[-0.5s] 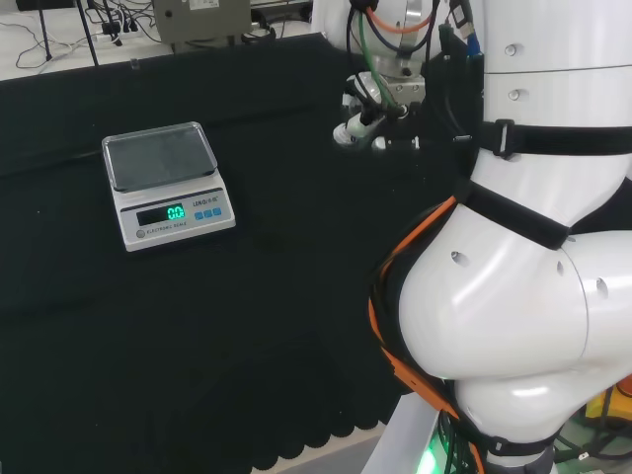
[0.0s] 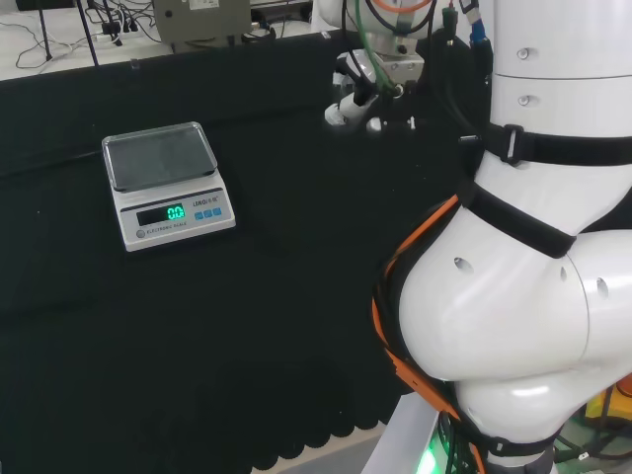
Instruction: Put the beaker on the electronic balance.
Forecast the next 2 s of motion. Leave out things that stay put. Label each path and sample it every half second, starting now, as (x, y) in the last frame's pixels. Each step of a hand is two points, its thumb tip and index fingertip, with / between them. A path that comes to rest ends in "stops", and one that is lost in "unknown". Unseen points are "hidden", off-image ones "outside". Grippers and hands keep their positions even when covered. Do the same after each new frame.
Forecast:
clear glass beaker: (347, 107) (297, 100) (207, 107) (169, 122) (163, 136)
white robot hand: (333, 116)/(339, 82) (284, 110)/(288, 73) (195, 118)/(193, 78) (156, 134)/(150, 95) (150, 147)/(145, 111)

